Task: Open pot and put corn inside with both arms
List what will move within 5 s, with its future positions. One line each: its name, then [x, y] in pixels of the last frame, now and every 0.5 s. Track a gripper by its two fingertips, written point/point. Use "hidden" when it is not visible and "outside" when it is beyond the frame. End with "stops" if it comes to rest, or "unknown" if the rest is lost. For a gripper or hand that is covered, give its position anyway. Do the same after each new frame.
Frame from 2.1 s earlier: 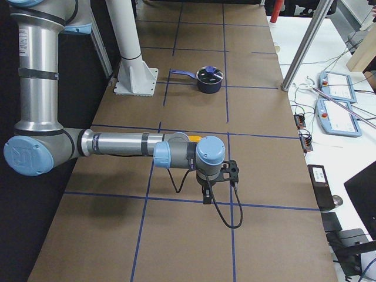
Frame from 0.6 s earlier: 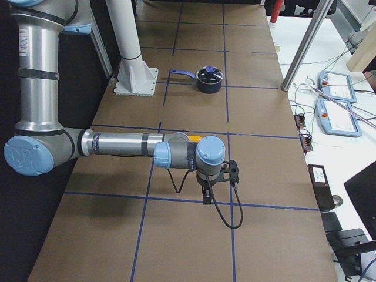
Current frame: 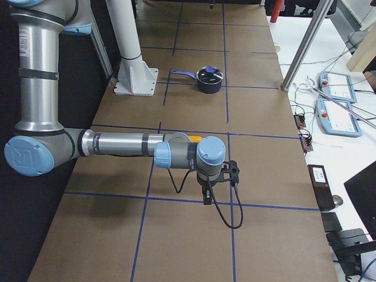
robot's left gripper: [213, 4]/[211, 9] [210, 20]/[209, 26] [203, 33]/[202, 40] [207, 47]/[206, 54] [211, 57]/[210, 65] [210, 63]/[210, 71] [210, 65]/[209, 73] [210, 65]/[209, 73] [209, 66]/[208, 74] stops

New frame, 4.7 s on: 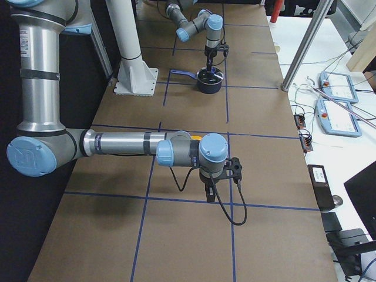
glass lid with blue knob: [210, 74] [211, 72] [213, 64] [214, 56] [212, 51] [211, 48] [209, 52] [209, 53] [208, 54] [208, 54] [206, 56]
yellow corn cob: [190, 140] [190, 140] [190, 140] [190, 140] [190, 140] [190, 140] [190, 140] [191, 140] [191, 140] [191, 139] [193, 129]
robot's left gripper: [208, 69]/[208, 75] [209, 67]/[208, 73] [210, 60]/[210, 65] [212, 50]/[213, 55] [211, 43]/[211, 48] [208, 42]/[208, 47] [208, 47]/[207, 51] [207, 48]/[206, 53] stops
robot's right gripper: [208, 176]/[210, 197] [208, 176]/[210, 197] [213, 170]/[215, 191] [216, 154]/[215, 173] [217, 129]/[214, 146] [211, 118]/[208, 133] [207, 117]/[204, 131] [198, 127]/[195, 140] [194, 133]/[191, 146] [193, 136]/[191, 143] [193, 131]/[192, 136]

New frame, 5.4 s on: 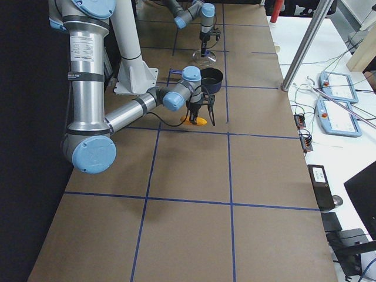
yellow corn cob: [194, 120] [198, 106] [202, 92] [203, 84] [204, 77] [205, 74] [207, 76] [209, 79] hidden hidden hidden
robot's left gripper: [203, 52]/[202, 57] [204, 54]/[203, 59] [204, 51]/[203, 58] [207, 46]/[206, 53] [212, 34]/[211, 40] [215, 17]/[213, 23] [217, 4]/[213, 10] outside/[214, 2] outside outside outside
robot's right gripper: [196, 119]/[195, 124] [201, 101]/[200, 106] [204, 89]/[203, 94] [204, 80]/[203, 84] [204, 74]/[202, 78] [208, 71]/[207, 75] [210, 69]/[209, 74] [212, 63]/[209, 74] [214, 69]/[212, 81] [217, 90]/[218, 104] [218, 120]/[221, 135]

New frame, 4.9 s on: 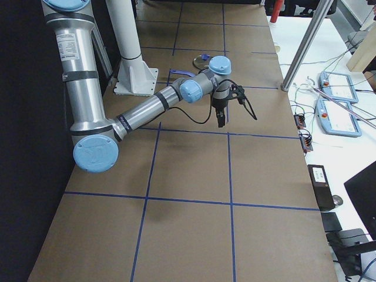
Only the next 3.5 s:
robot's right gripper: [218, 112]/[221, 126] [215, 141]/[219, 157] [204, 176]/[206, 196] [198, 183]/[200, 205] [198, 184]/[198, 206] [200, 183]/[200, 205] stops

